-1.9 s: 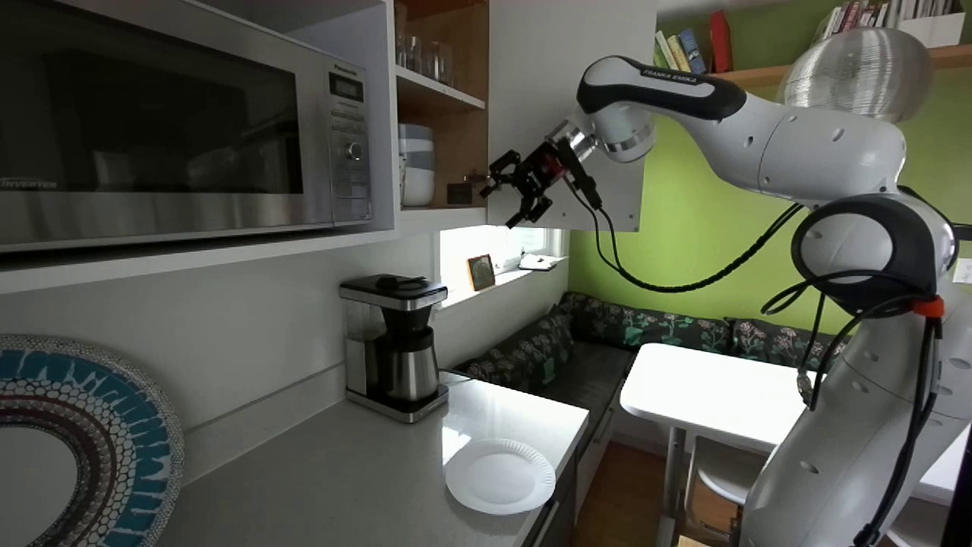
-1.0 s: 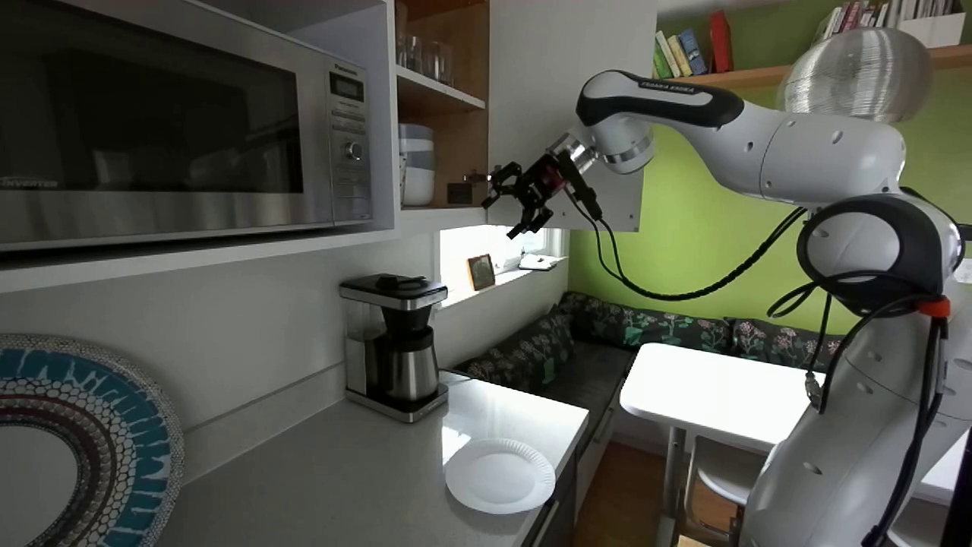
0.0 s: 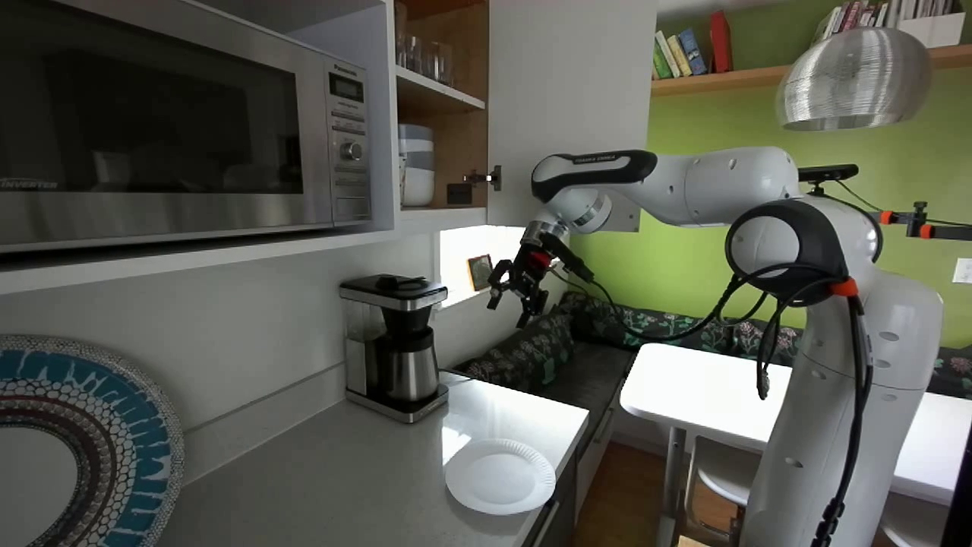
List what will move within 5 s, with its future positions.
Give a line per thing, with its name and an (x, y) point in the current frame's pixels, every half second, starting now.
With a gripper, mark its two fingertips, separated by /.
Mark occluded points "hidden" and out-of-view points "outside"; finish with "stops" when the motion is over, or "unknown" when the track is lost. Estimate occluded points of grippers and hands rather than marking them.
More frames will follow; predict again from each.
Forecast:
white paper plate: (500, 476) (500, 476) (500, 476) (500, 476) (500, 476) (500, 476) (500, 476) (498, 477) (489, 479) (477, 482) (465, 485)
gripper: (520, 329)/(493, 311) (529, 370)/(505, 358) (528, 374)/(505, 362) (523, 404)/(509, 398) (520, 424)/(515, 424) (526, 435)/(525, 436) (533, 443)/(531, 443) (526, 450)/(521, 447) (519, 455)/(514, 452) (512, 459)/(511, 459) (491, 438)/(491, 438)

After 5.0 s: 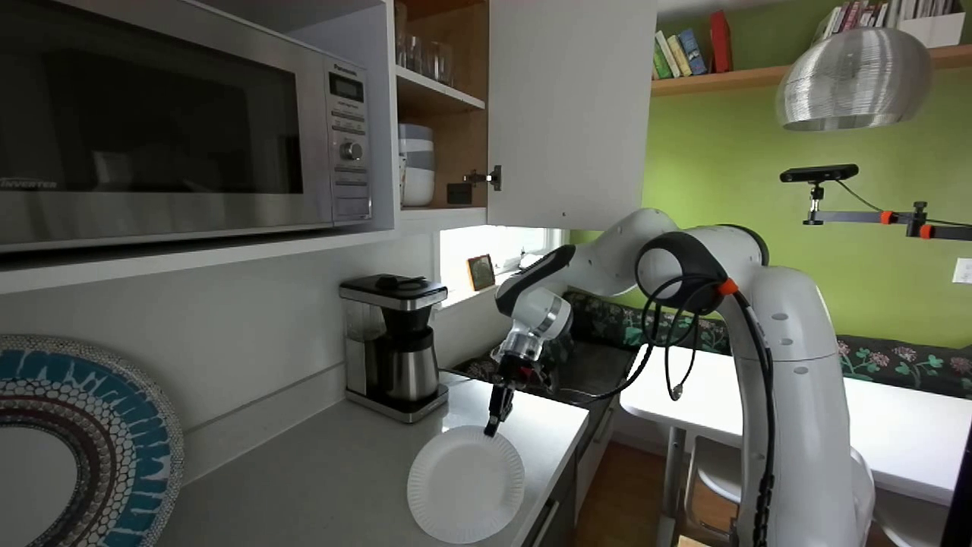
white paper plate: (465, 485) (464, 456) (464, 428) (464, 399) (471, 374) (477, 349) (485, 311) (495, 253) (504, 203) (508, 166) (509, 138)
gripper: (491, 438)/(491, 438) (481, 403)/(481, 403) (478, 384)/(478, 383) (494, 353)/(494, 353) (513, 310)/(513, 309) (516, 305)/(516, 305) (527, 282)/(527, 282) (547, 228)/(547, 228) (548, 186)/(548, 186) (555, 155)/(555, 155) (554, 133)/(554, 133)

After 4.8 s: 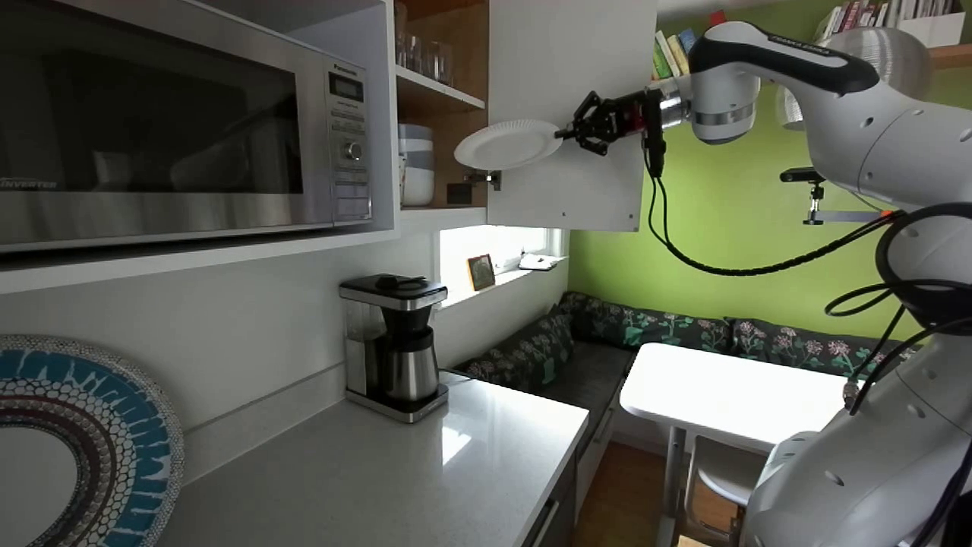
white paper plate: (509, 144) (508, 129) (488, 127) (463, 134) (440, 139) (429, 137) (415, 142) (404, 145) stops
gripper: (555, 141)/(555, 140) (551, 128)/(551, 127) (533, 129)/(533, 129) (507, 138)/(507, 137) (484, 142)/(484, 141) (475, 138)/(475, 138) (459, 145)/(459, 145) (444, 145)/(444, 145) (435, 149)/(435, 149) (436, 158)/(434, 150) (453, 159)/(447, 129)

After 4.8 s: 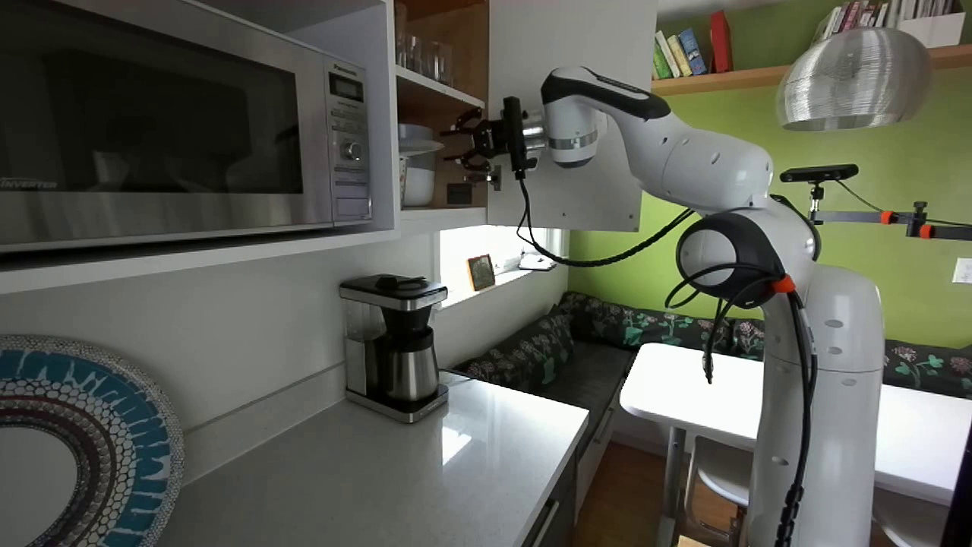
gripper: (444, 160)/(440, 138) (467, 162)/(457, 123) (504, 176)/(483, 142) (564, 185)/(533, 161) (616, 183)/(583, 173) (652, 177)/(620, 180) (655, 175)/(624, 178) (682, 170)/(657, 177) (675, 167)/(657, 171) (658, 166)/(645, 168) (638, 162)/(629, 163)

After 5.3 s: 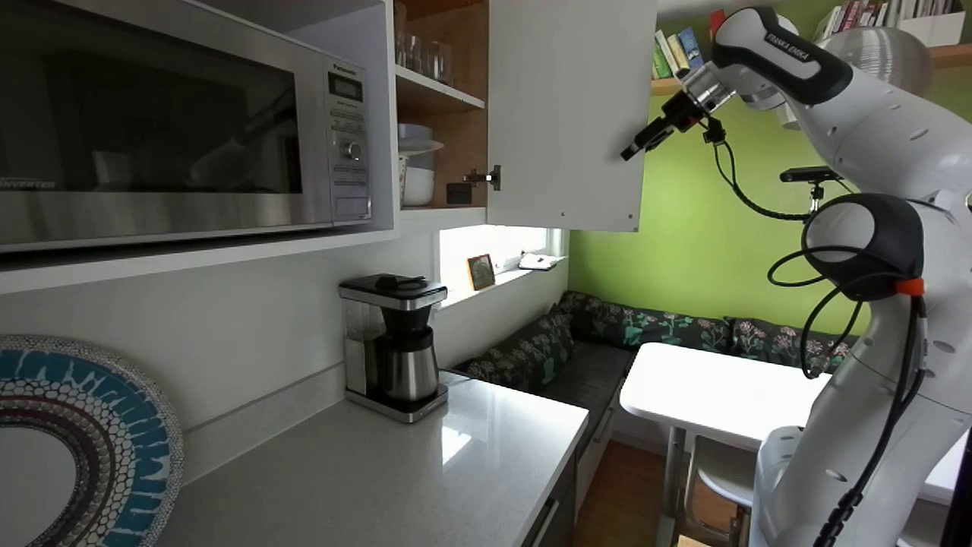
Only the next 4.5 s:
white cabinet door: (569, 100) (567, 100) (558, 99) (540, 98) (519, 97) (501, 97) (483, 96) (464, 96) (451, 97) (448, 97)
gripper: (631, 161)/(623, 161) (623, 156)/(618, 150) (610, 147)/(606, 133) (580, 139)/(573, 118) (546, 134)/(537, 110) (516, 132)/(505, 107) (506, 129)/(495, 103) (509, 125)/(499, 101) (541, 120)/(532, 105) (563, 121)/(555, 108)

